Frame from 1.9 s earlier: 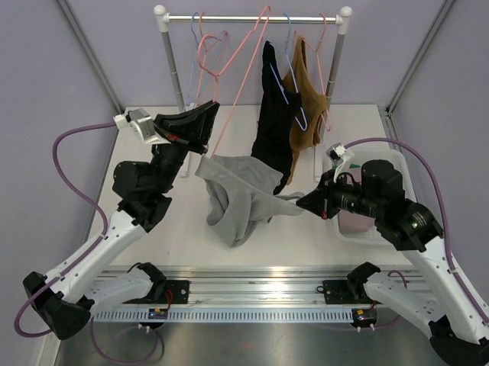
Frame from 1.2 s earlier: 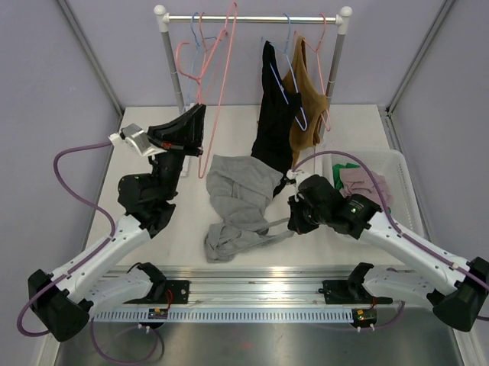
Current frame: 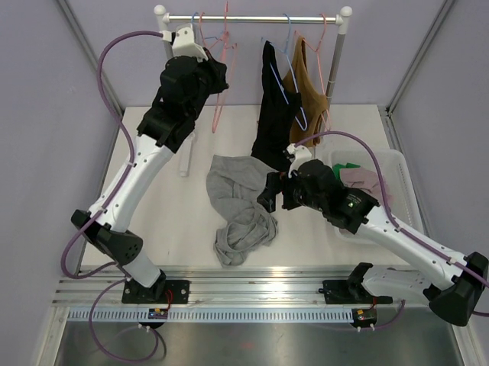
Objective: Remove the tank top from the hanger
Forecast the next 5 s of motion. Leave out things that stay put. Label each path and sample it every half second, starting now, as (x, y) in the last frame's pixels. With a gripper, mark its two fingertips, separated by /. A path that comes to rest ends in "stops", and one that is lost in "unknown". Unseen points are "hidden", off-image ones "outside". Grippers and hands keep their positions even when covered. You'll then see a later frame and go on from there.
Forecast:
gray tank top: (241, 207) (241, 207) (241, 207) (241, 205) (246, 189) (290, 168) (356, 180) (363, 199) (368, 200) stops
pink hanger: (223, 67) (211, 70) (216, 70) stops
robot's left gripper: (222, 66)/(223, 66) (209, 69)/(210, 69) (185, 77)/(213, 69) (146, 125)/(174, 121) (129, 155)/(160, 153) (127, 160)/(159, 158) (129, 160)/(160, 159) (141, 155)/(171, 155) (184, 119)/(213, 120) (262, 91)/(294, 92) (282, 76)/(305, 76)
robot's right gripper: (259, 198)/(283, 191) (254, 211)/(276, 202) (236, 219)/(257, 208) (239, 218)/(243, 215) (241, 182)/(241, 182) (308, 134)/(308, 134) (386, 153)/(386, 153) (364, 191)/(364, 191) (372, 154)/(398, 168) (351, 159)/(375, 171) (330, 180)/(350, 188)

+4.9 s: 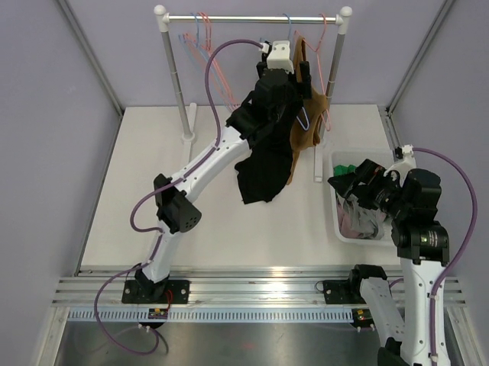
black tank top: (270, 136) (267, 139) (264, 140) (253, 138) (236, 177) (226, 195) (227, 196) (230, 195) (230, 198) (254, 191) (262, 201)
brown tank top: (301, 113) (299, 114) (296, 116) (294, 118) stops
blue hanger: (287, 73) (280, 72) (260, 67) (243, 78) (212, 147) (200, 172) (198, 178) (199, 177) (211, 145) (237, 73) (220, 61)
robot's left gripper: (281, 77)/(308, 76) (276, 74)/(278, 74) (264, 68)/(264, 68) (244, 71)/(245, 71) (212, 155)/(213, 155) (199, 182)/(199, 182) (199, 187)/(200, 187) (197, 191)/(197, 191) (209, 164)/(209, 164) (243, 98)/(243, 99) (220, 60)/(220, 60)
robot's right gripper: (331, 179)/(350, 187) (327, 181)/(347, 187) (327, 179)/(347, 184) (322, 172)/(343, 173) (288, 157)/(301, 155) (223, 168)/(239, 158) (236, 146)/(241, 145) (269, 131)/(269, 131) (269, 158)/(269, 158) (300, 206)/(300, 206) (315, 210)/(315, 210)

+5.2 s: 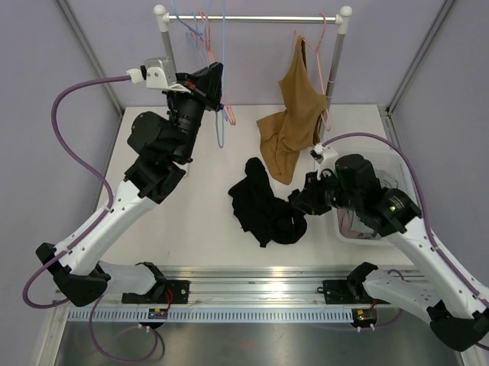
black tank top: (264, 207) (268, 210) (269, 210) (269, 210) (269, 210) (269, 210) (269, 210) (269, 209) (288, 193) (347, 168) (358, 190)
blue hanger: (210, 57) (228, 89) (234, 74) (235, 63) (232, 71) stops
robot's left gripper: (220, 64)/(220, 64) (235, 105)/(236, 105) (244, 70)/(244, 70) (234, 64)/(234, 64) (235, 75)/(236, 75) (236, 81)/(241, 80) (217, 75)/(249, 69) (161, 124)/(192, 119) (138, 178)/(169, 174) (134, 182)/(166, 179) (135, 182)/(166, 178)
robot's right gripper: (293, 203)/(296, 202) (275, 200)/(298, 194) (276, 198)/(299, 192) (276, 200)/(298, 194) (273, 200)/(295, 194) (271, 200)/(294, 194) (265, 210)/(288, 204) (266, 220)/(275, 217) (288, 181)/(288, 180) (375, 152)/(376, 152) (359, 193)/(360, 194)

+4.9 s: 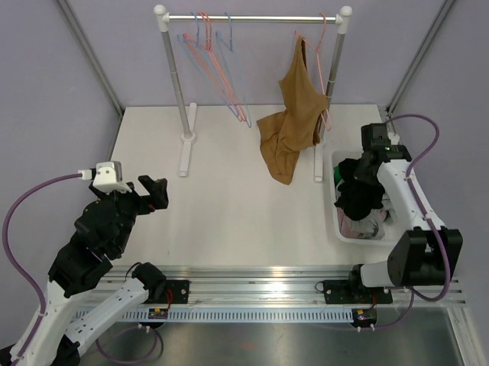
brown tank top: (293, 119) (293, 119) (293, 119) (293, 119) (293, 119) (293, 119) (293, 119) (290, 119) (292, 116) (298, 156) (297, 187)
pink hanger: (316, 72) (316, 72) (316, 72) (316, 72) (316, 72) (316, 72) (315, 72) (309, 71) (316, 66) (318, 117) (316, 155)
robot's left gripper: (134, 183)/(165, 179) (141, 163)/(172, 160) (190, 132)/(223, 133) (267, 101)/(299, 105) (249, 117)/(281, 122) (235, 146)/(265, 153) (226, 155)/(255, 163) (225, 159)/(254, 168) (216, 162)/(245, 171) (213, 147)/(243, 155) (247, 125)/(275, 136)
robot's right gripper: (365, 182)/(366, 183) (353, 182)/(368, 190) (363, 151)/(392, 165) (352, 163)/(379, 174) (337, 102)/(361, 106) (308, 78)/(326, 75) (313, 82)/(315, 82) (309, 82)/(309, 82) (314, 78)/(314, 78) (318, 131)/(318, 131) (318, 175)/(318, 175)

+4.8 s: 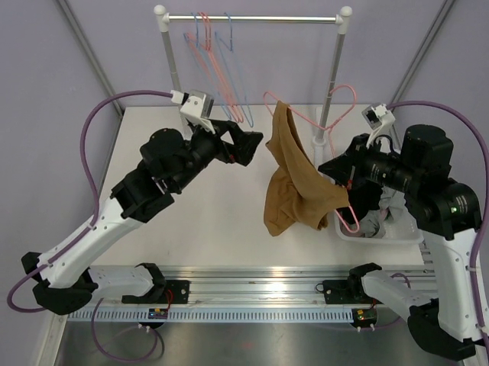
brown tank top: (299, 182) (295, 193) (292, 194) (283, 204) (279, 231) (272, 242) (271, 241) (270, 241) (270, 241) (272, 241) (275, 242)
pink hanger: (319, 151) (313, 161) (312, 168) (309, 169) (316, 116) (330, 78) (325, 93) (324, 77) (321, 69) stops
robot's left gripper: (232, 124)/(262, 134) (261, 131)/(284, 140) (270, 133)/(270, 133) (204, 134)/(204, 134) (247, 202)/(247, 202) (241, 211)/(242, 212) (196, 193)/(225, 201) (184, 201)/(213, 211) (187, 204)/(215, 214) (221, 209)/(246, 221) (251, 233)/(273, 247)
robot's right gripper: (320, 166)/(320, 166) (314, 179)/(314, 179) (316, 182)/(316, 182) (315, 207)/(315, 207) (309, 141)/(309, 141) (327, 111)/(327, 111) (322, 120)/(322, 120) (316, 80)/(316, 80) (316, 82)/(316, 82) (311, 87)/(340, 88) (343, 137)/(375, 138)

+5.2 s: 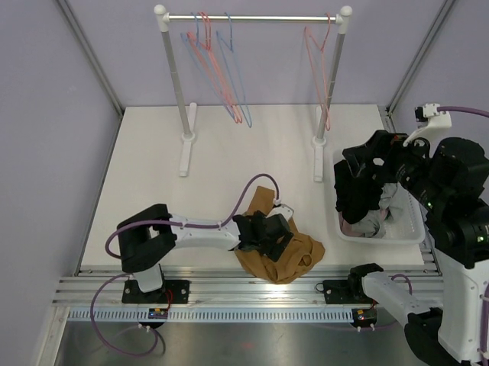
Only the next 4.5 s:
brown tank top: (277, 242) (293, 230) (339, 187) (389, 166) (378, 186) (376, 188) (373, 185) stops
robot's left gripper: (257, 239)/(277, 252) (280, 233)/(280, 233) (331, 165)/(332, 165) (391, 158)/(392, 159) (369, 176)/(369, 176) (356, 177)/(372, 190) (315, 128)/(345, 143) (170, 146)/(204, 144) (97, 193)/(133, 183) (90, 212)/(126, 203)
robot's right gripper: (345, 149)/(377, 149) (360, 160)/(395, 162) (395, 170)/(433, 182) (448, 191)/(487, 210) (428, 193)/(467, 207) (402, 185)/(439, 196) (392, 176)/(429, 185) (362, 170)/(398, 174) (369, 181)/(405, 184) (369, 193)/(406, 194)

